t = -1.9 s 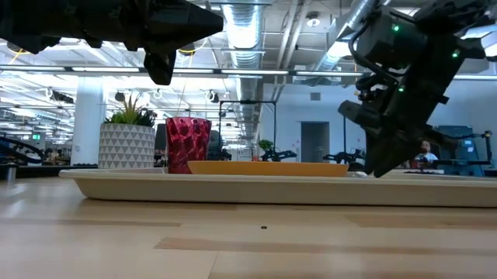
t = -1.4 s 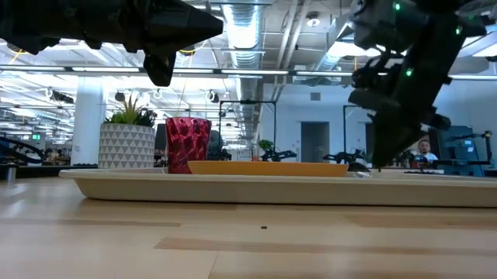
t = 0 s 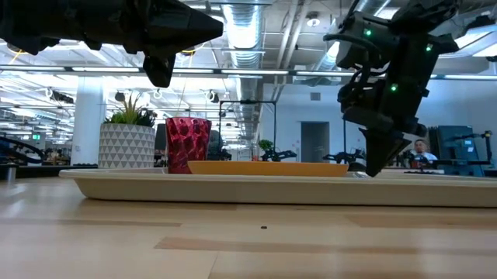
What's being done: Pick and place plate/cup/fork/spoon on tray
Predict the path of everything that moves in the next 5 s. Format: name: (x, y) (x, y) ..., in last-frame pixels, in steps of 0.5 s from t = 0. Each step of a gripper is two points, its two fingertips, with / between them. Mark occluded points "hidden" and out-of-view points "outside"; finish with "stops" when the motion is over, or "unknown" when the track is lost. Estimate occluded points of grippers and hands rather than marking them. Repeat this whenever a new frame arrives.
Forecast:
beige tray: (289, 187) (289, 187) (284, 187) (283, 187) (283, 187) (283, 187) (280, 187) stops
orange plate: (268, 170) (268, 170) (264, 170) (263, 170) (263, 170) (263, 170) (261, 170) stops
metal spoon: (363, 175) (363, 175) (358, 175) (357, 175) stops
robot's left gripper: (223, 30)/(223, 30) (222, 32)/(222, 32) (222, 32)/(222, 32) (222, 32)/(222, 32) (222, 34)/(222, 34) (222, 36)/(222, 36) (222, 36)/(222, 36) (222, 37)/(222, 37) (193, 22)/(193, 22) (174, 26)/(174, 26) (174, 27)/(174, 27)
robot's right gripper: (370, 174)/(371, 174) (388, 188)/(389, 188) (379, 186)/(380, 186) (371, 185)/(372, 185) (371, 167)/(371, 167) (358, 176)/(358, 176) (356, 185)/(357, 184) (353, 182)/(354, 182) (401, 166)/(401, 166) (475, 193)/(474, 193) outside

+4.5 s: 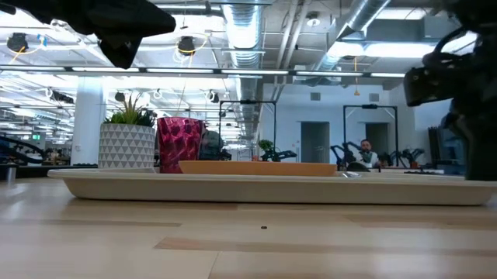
robot's left gripper: (174, 26)/(174, 26) (174, 27)/(174, 27) (160, 11)/(160, 11) (163, 52)/(163, 52) (145, 61)/(145, 61) (136, 67)/(136, 67) (134, 71)/(134, 71) stops
robot's right gripper: (475, 193)/(474, 193) outside (411, 101)/(410, 101) (330, 54)/(330, 55) (357, 65)/(357, 65) (385, 70)/(385, 70) (382, 76)/(382, 76) (380, 87)/(379, 88) stops

